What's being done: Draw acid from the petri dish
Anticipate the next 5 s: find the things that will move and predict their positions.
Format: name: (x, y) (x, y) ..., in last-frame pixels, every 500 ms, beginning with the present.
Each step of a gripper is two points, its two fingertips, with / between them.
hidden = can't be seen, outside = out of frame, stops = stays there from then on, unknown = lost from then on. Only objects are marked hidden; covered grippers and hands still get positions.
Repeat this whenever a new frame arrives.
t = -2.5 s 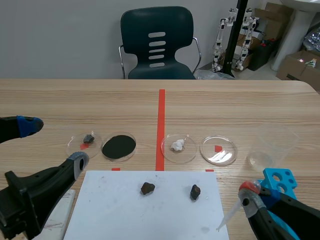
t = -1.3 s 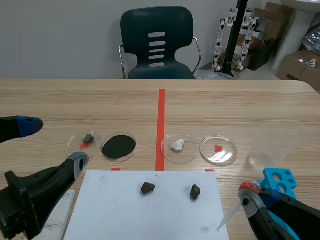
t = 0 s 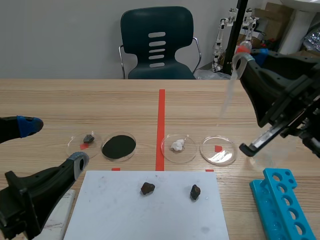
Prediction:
clear plastic dropper with red-taped bulb: (235, 74) (241, 81) (236, 96) (231, 111) (226, 120) (225, 126) stops
right gripper: (237, 56)/(245, 54) (242, 67)/(248, 65) (239, 84)/(244, 82) (234, 99)/(238, 97) (229, 107)/(234, 105) (228, 112)/(232, 110) (229, 113)/(233, 111) (228, 113)/(232, 111) (226, 113)/(230, 112) stops

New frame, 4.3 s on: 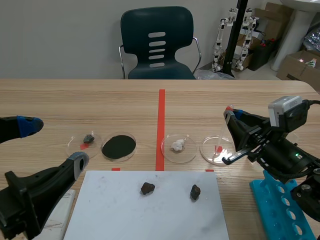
clear plastic dropper with red-taped bulb: (223, 127) (223, 127) (223, 127) (223, 127) (223, 127) (223, 127) (223, 126) (224, 123) (225, 126) (223, 138) (222, 150)
right gripper: (226, 113)/(230, 112) (226, 114)/(231, 112) (225, 114)/(231, 112) (225, 115)/(231, 112) (225, 115)/(231, 112) (225, 115)/(231, 112) (225, 114)/(231, 112) (226, 110)/(233, 108) (226, 113)/(234, 111) (224, 127)/(234, 123) (221, 141)/(234, 135)

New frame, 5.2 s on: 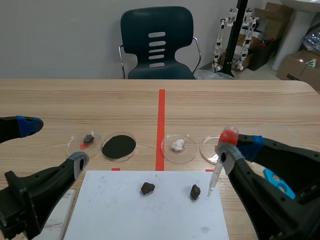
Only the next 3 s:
clear plastic dropper with red-taped bulb: (222, 155) (220, 156) (219, 157) (219, 158) (218, 158) (218, 158) (218, 162)
right gripper: (221, 147)/(234, 140) (219, 149)/(232, 142) (217, 151)/(230, 144) (216, 152)/(230, 144) (216, 152)/(230, 145) (216, 152)/(230, 145) (215, 155)/(228, 149)

